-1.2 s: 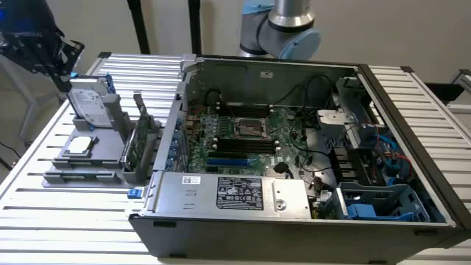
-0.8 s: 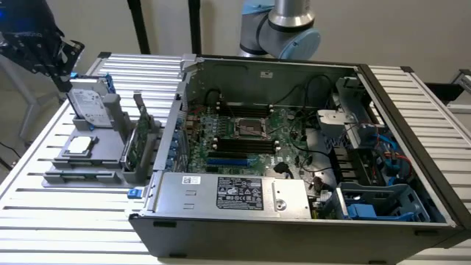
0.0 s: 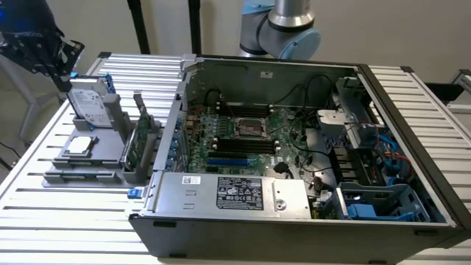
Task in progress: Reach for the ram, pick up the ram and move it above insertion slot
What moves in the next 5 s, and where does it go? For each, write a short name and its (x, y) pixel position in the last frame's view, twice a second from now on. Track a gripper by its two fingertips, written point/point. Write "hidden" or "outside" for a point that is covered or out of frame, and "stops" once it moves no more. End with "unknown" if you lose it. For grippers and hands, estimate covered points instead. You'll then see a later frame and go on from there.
gripper: (68, 90)/(67, 89) (67, 90)/(67, 90) (62, 98)/(62, 98) (57, 108)/(57, 108) (55, 120)/(54, 120) (58, 126)/(58, 126) stops

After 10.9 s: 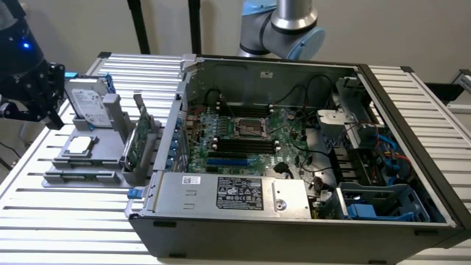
gripper: (59, 128)/(58, 129) (59, 129)/(59, 129) (60, 129)/(60, 129) (60, 129)/(60, 129) (61, 128)/(59, 131) (64, 125)/(58, 137) (66, 129)/(61, 140) (68, 132)/(63, 144) (70, 136)/(65, 147) (72, 139)/(67, 151) (74, 142)/(69, 154)

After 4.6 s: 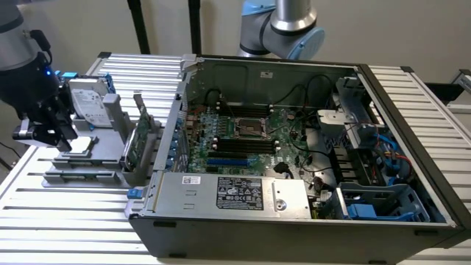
gripper: (73, 140)/(68, 151) (75, 143)/(70, 155) (76, 146)/(71, 158) (78, 150)/(73, 161) (80, 153)/(75, 164) (81, 156)/(77, 167) (83, 158)/(78, 170) (84, 161)/(79, 173) (83, 164)/(79, 175) (84, 167)/(80, 178) (86, 169)/(82, 181)

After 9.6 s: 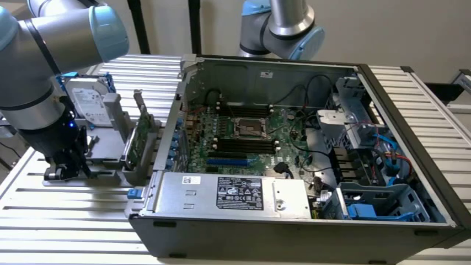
green RAM stick: (80, 175) (78, 172) (75, 169) (73, 165) (71, 162) (74, 155) (77, 149) (80, 142) (88, 132) (97, 123) (102, 117)
gripper: (85, 177)/(85, 178) (85, 177)/(85, 178) (85, 176)/(84, 178) (82, 172)/(82, 174) (78, 166)/(78, 167) (77, 159)/(76, 161) (79, 152)/(78, 154) (86, 144)/(86, 146) (95, 136)/(94, 137) (105, 127)/(104, 128) (115, 116)/(114, 118)

